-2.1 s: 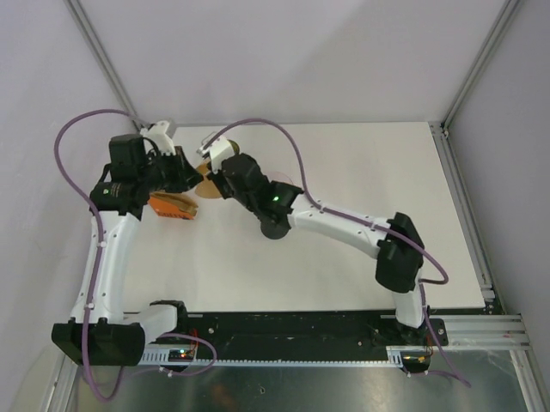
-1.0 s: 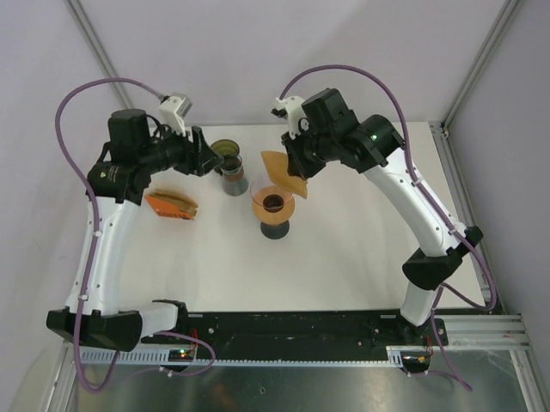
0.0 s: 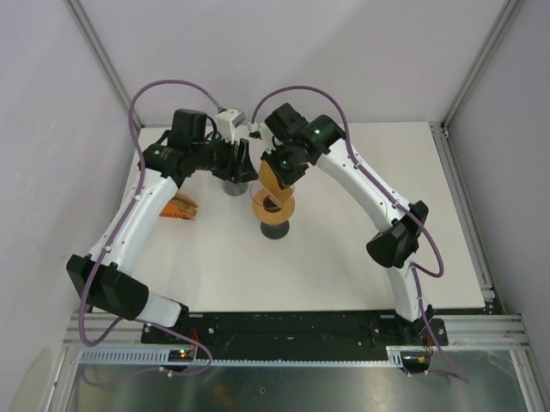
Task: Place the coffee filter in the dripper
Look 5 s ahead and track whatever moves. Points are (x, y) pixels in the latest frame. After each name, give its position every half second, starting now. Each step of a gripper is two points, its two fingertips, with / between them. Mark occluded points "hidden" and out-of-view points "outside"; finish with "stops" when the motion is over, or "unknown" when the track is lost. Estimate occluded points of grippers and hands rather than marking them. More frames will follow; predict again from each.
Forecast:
robot's left gripper: (243, 170)/(258, 176) (250, 170)/(258, 173) (252, 171)/(259, 174) (254, 163)/(262, 167) (239, 164)/(248, 168) (219, 167)/(229, 170) (216, 167)/(225, 169) (217, 167)/(226, 169) (218, 167)/(228, 169) (218, 167)/(228, 170) (229, 174)/(240, 178)
robot's right gripper: (282, 187)/(282, 187) (282, 187)/(284, 186) (278, 188)/(290, 179) (278, 182)/(291, 172) (275, 174)/(275, 174) (269, 190)/(269, 190) (271, 204)/(271, 204) (273, 203)/(273, 203) (269, 203)/(269, 203) (265, 195)/(267, 193) (265, 185)/(273, 177)

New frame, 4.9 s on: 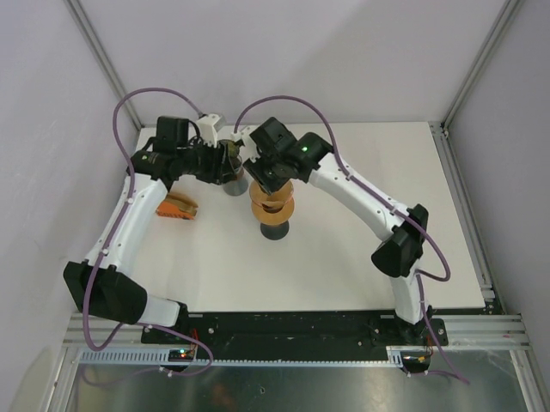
robot's left gripper: (226, 173)/(237, 176) (241, 179)/(253, 185) (246, 185)/(258, 190) (246, 190)/(258, 195) (247, 190)/(258, 194) (246, 188)/(258, 193) (244, 182)/(258, 188) (222, 158)/(247, 168) (186, 155)/(213, 159) stops
robot's right gripper: (264, 189)/(271, 183) (284, 177)/(299, 167) (284, 186)/(298, 178) (285, 190)/(297, 182) (284, 190)/(297, 182) (282, 187)/(295, 179) (280, 180)/(294, 172) (296, 167)/(300, 162) (248, 236)/(248, 236) (247, 260)/(247, 260) (252, 244)/(252, 244)

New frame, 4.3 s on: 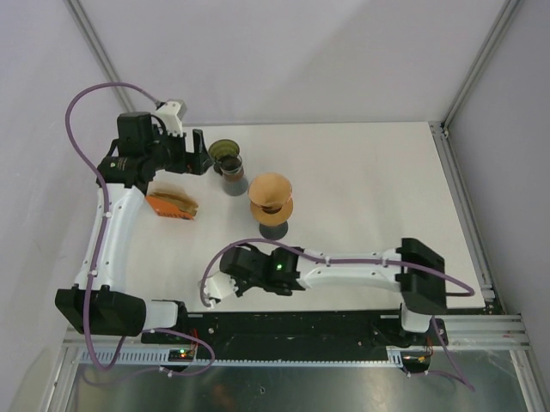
first brown paper coffee filter: (270, 190) (273, 187) (276, 184) (281, 179) (290, 160) (295, 147) stops
clear dripper with wooden collar and dark base: (272, 207) (275, 204) (278, 200) (282, 195) (290, 177) (295, 164) stops
robot's left gripper: (185, 156)/(211, 160) (186, 158)/(212, 162) (185, 158)/(212, 162) (186, 158)/(213, 162) (186, 158)/(213, 162) (187, 158)/(213, 162) (191, 162)/(215, 165) (199, 156)/(218, 158) (214, 151)/(229, 157) (220, 154)/(229, 158) (228, 165)/(228, 165)
robot's right gripper: (244, 260)/(244, 260) (251, 249)/(251, 249) (260, 238)/(260, 238) (275, 226)/(275, 226) (296, 207)/(296, 207) (303, 194)/(303, 194) (297, 198)/(297, 198) (277, 209)/(279, 196) (277, 219)/(288, 188) (283, 224)/(294, 193) (284, 222)/(296, 192)

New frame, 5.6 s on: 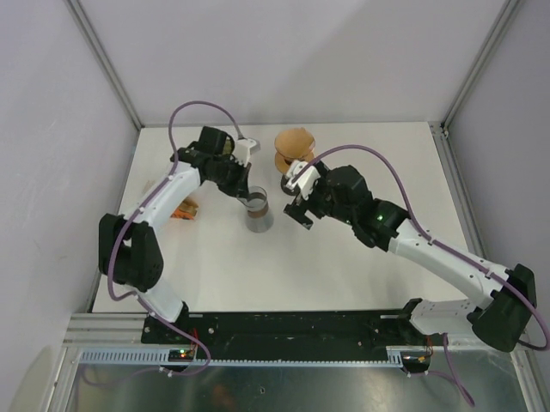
glass carafe with brown band: (258, 210) (275, 234) stops
olive green dripper: (225, 157) (225, 157) (225, 157) (225, 157) hidden (225, 157) (225, 157) (225, 159) (222, 169) (227, 170) (226, 169)
robot's left gripper: (248, 196)/(248, 196) (269, 219)/(269, 219) (270, 221)/(270, 221) (267, 211)/(275, 220) (248, 172)/(261, 182) (203, 146)/(219, 147) (200, 144)/(215, 143) (212, 152)/(212, 152) (208, 166)/(208, 166) (212, 167)/(212, 167) (213, 164)/(213, 164)
robot's right gripper: (291, 208)/(309, 179) (308, 195)/(332, 171) (308, 194)/(332, 171) (307, 194)/(332, 170) (307, 193)/(331, 170) (311, 190)/(336, 168) (311, 193)/(335, 171) (312, 194)/(336, 171) (302, 194)/(326, 171) (258, 200)/(277, 178) (238, 188)/(252, 172)

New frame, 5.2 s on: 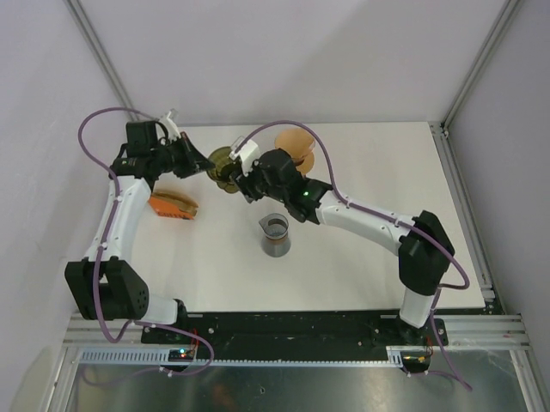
olive green dripper: (226, 169) (228, 173) (245, 178) (265, 207) (273, 215) stops
robot's left gripper: (214, 165)/(214, 165) (214, 169)/(216, 168) (198, 160)/(220, 155) (192, 155)/(216, 153) (195, 158)/(218, 156) (195, 158)/(218, 156) (195, 159)/(218, 156) (196, 159)/(219, 156) (197, 159)/(219, 157) (194, 159)/(217, 159) (173, 168)/(191, 175)
robot's right gripper: (237, 185)/(247, 174) (242, 182)/(244, 179) (259, 186)/(261, 183) (282, 212)/(283, 209) (288, 219)/(288, 216) (286, 221)/(287, 217) (287, 220)/(287, 217) (288, 220)/(288, 217) (291, 226)/(293, 216) (294, 228)/(300, 206) (304, 222)/(315, 195)

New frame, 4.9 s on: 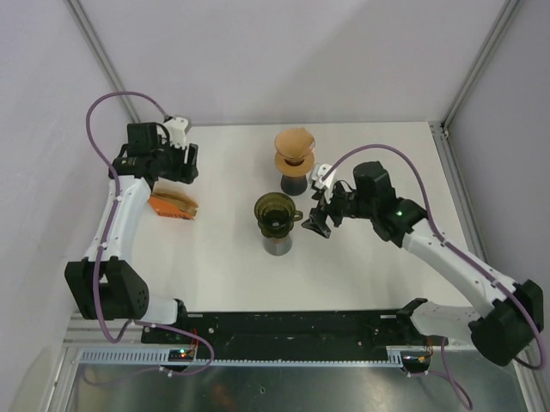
second brown paper coffee filter: (175, 201) (175, 201) (175, 201) (175, 201) (175, 201) (175, 201) (176, 200) (178, 199) (183, 191) (189, 184) (208, 175)
robot's left gripper: (177, 167)/(197, 173) (168, 178)/(178, 187) (178, 189)/(182, 194) (180, 194)/(183, 199) (179, 192)/(181, 195) (178, 193)/(180, 195) (179, 195)/(179, 196) (179, 196)/(179, 196) (179, 186)/(179, 186) (181, 180)/(181, 180) (198, 170)/(198, 170)
robot's right gripper: (302, 224)/(312, 198) (309, 224)/(320, 195) (308, 225)/(319, 197) (308, 226)/(319, 198) (307, 228)/(318, 199) (307, 229)/(317, 200) (307, 230)/(316, 201) (307, 231)/(316, 202) (306, 232)/(314, 203) (301, 225)/(312, 196) (286, 196)/(304, 168)

